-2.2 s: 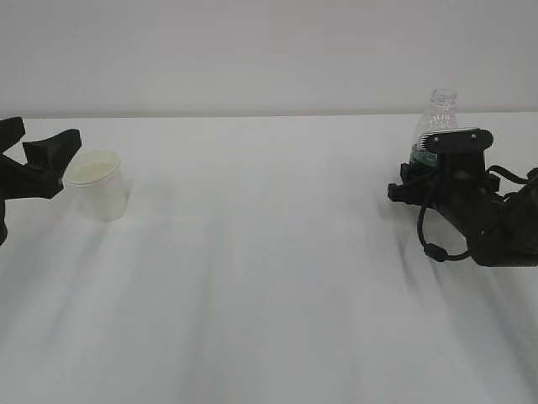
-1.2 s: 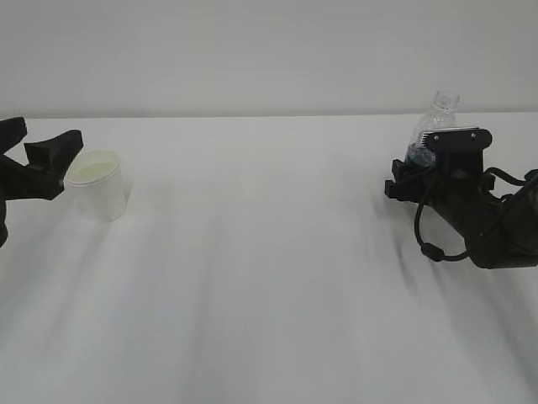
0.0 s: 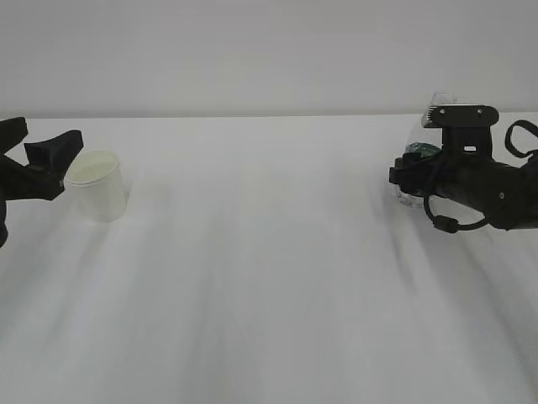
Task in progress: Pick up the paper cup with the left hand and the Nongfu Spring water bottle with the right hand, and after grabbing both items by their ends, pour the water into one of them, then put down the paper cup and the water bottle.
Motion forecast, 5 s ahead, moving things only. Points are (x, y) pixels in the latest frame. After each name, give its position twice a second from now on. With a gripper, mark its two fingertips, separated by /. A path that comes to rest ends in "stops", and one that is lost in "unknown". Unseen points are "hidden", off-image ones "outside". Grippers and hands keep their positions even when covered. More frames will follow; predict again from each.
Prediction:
robot's left gripper: (32, 119)/(78, 128) (33, 119)/(79, 128) (33, 119)/(79, 128) (32, 117)/(78, 127) (12, 107)/(62, 119) outside/(37, 98) outside outside outside outside outside
robot's right gripper: (402, 170)/(437, 168) (405, 173)/(441, 170) (405, 177)/(442, 175) (405, 182)/(448, 179) (413, 183)/(458, 180) (428, 153)/(478, 150) (450, 124)/(504, 120) (477, 90)/(536, 85) (515, 74)/outside outside outside

